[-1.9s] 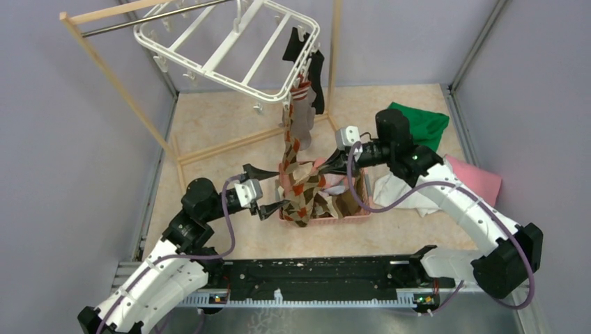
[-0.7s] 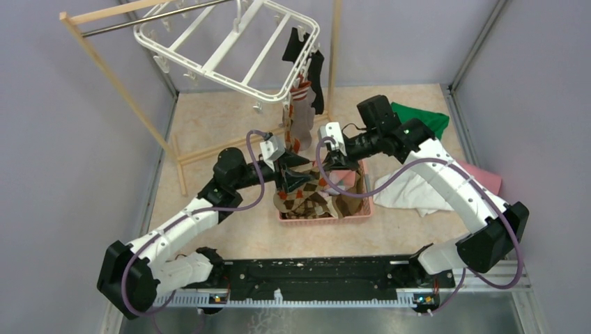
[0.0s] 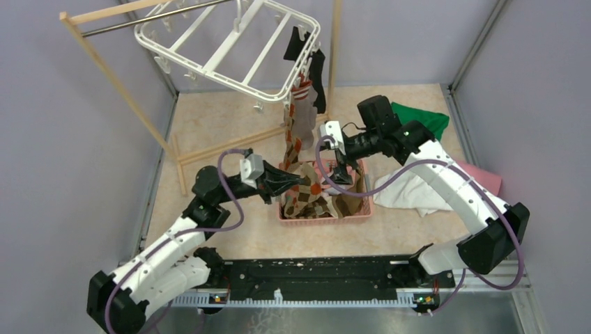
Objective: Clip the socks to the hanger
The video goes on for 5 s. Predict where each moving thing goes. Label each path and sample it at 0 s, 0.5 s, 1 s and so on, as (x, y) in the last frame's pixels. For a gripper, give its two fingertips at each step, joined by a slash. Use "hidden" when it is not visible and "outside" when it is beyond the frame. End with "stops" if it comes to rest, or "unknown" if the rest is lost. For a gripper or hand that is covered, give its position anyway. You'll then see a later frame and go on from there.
robot's left gripper: (304, 178)/(304, 178) (286, 181)/(286, 181) (287, 169)/(287, 169) (288, 165)/(288, 165) (288, 169)/(288, 169) (280, 161)/(289, 179) (280, 154)/(290, 176) (296, 162)/(301, 174) (301, 172)/(301, 172) (287, 173)/(287, 173) (289, 172)/(289, 172)
robot's right gripper: (322, 183)/(316, 152) (312, 190)/(307, 163) (305, 194)/(297, 174) (301, 186)/(292, 166) (299, 171)/(294, 159) (296, 166)/(296, 165) (304, 168)/(304, 167) (304, 172)/(304, 171) (304, 172)/(303, 167) (308, 191)/(305, 155) (304, 184)/(302, 158)

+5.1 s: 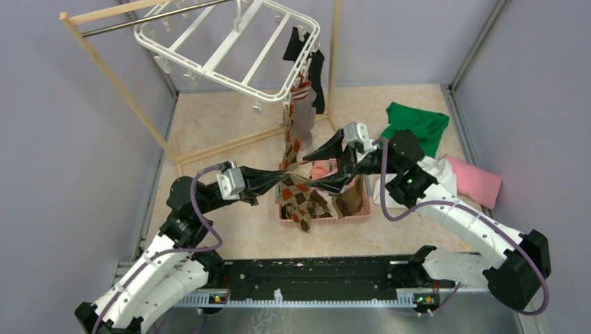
brown and orange argyle sock: (295, 197) (295, 193) (295, 189) (296, 187) (298, 187) (299, 182) (298, 176) stops
robot's left gripper: (289, 173)/(289, 173) (287, 170)/(287, 170) (286, 169)/(286, 169) (276, 155)/(285, 173) (243, 133)/(262, 150) (235, 122)/(245, 137) (245, 102)/(254, 120) (254, 93)/(263, 115) (256, 86)/(264, 109) (262, 88)/(267, 108) (262, 88)/(267, 106)
robot's right gripper: (304, 182)/(302, 159) (300, 178)/(299, 165) (298, 173)/(298, 167) (298, 171)/(298, 170) (302, 163)/(302, 162) (303, 156)/(303, 156) (297, 150)/(297, 149) stops

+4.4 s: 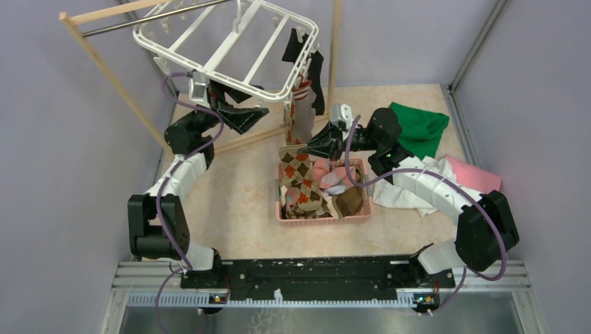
white hanger clip: (260, 107) (264, 106) (267, 105) (272, 104) (276, 102) (277, 102) (274, 103) stops
robot's left gripper: (262, 87)/(267, 108) (262, 87)/(267, 106) (267, 90)/(271, 107) (269, 88)/(272, 106) (273, 90)/(276, 106) (270, 94)/(278, 113) (269, 88)/(278, 108) (275, 85)/(281, 102) (277, 86)/(280, 98) stops

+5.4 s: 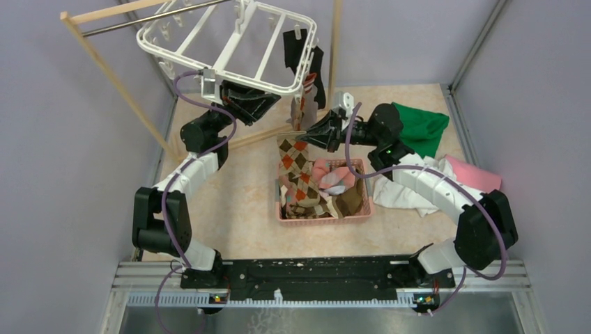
brown and orange argyle sock: (295, 169) (293, 159) (290, 150) (288, 140) (288, 136) (288, 137) (291, 139) (289, 138) stops
robot's left gripper: (277, 88)/(278, 93) (278, 89)/(279, 93) (274, 90)/(276, 95) (273, 90)/(275, 96) (274, 92)/(276, 97) (277, 93)/(279, 98) (279, 94)/(280, 99) (280, 95)/(281, 100) (280, 95)/(281, 100) (280, 92)/(282, 103) (272, 92)/(281, 116)
robot's right gripper: (296, 136)/(296, 135) (287, 121)/(287, 121) (287, 127)/(287, 127) (286, 119)/(286, 119) (282, 110)/(282, 110) (283, 114)/(283, 113) (284, 119)/(284, 119) (283, 119)/(283, 118) (282, 115)/(282, 114) stops

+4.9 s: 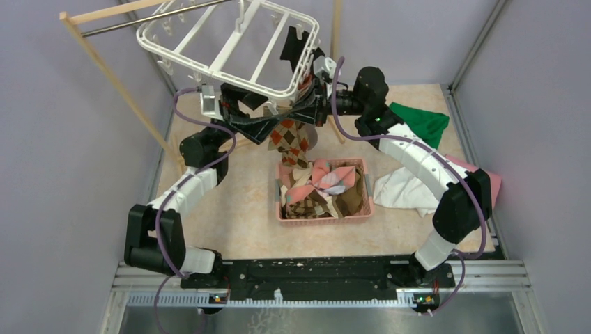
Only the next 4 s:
brown and orange argyle sock: (287, 136) (275, 135) (264, 135) (259, 138) (259, 135) (264, 136) stops
white hanger clip: (272, 107) (265, 109) (258, 110) (251, 110) (253, 110) (256, 111) (259, 110) stops
robot's left gripper: (274, 90)/(282, 114) (256, 107)/(273, 129) (239, 132)/(262, 143) (201, 123)/(232, 125) (175, 127)/(209, 127) (164, 132)/(198, 133) (165, 132)/(198, 133) (178, 139)/(209, 139) (182, 140)/(212, 139)
robot's right gripper: (282, 115)/(282, 113) (294, 137)/(296, 115) (340, 124)/(355, 106) (376, 107)/(406, 101) (394, 96)/(428, 92) (399, 85)/(434, 82) stops

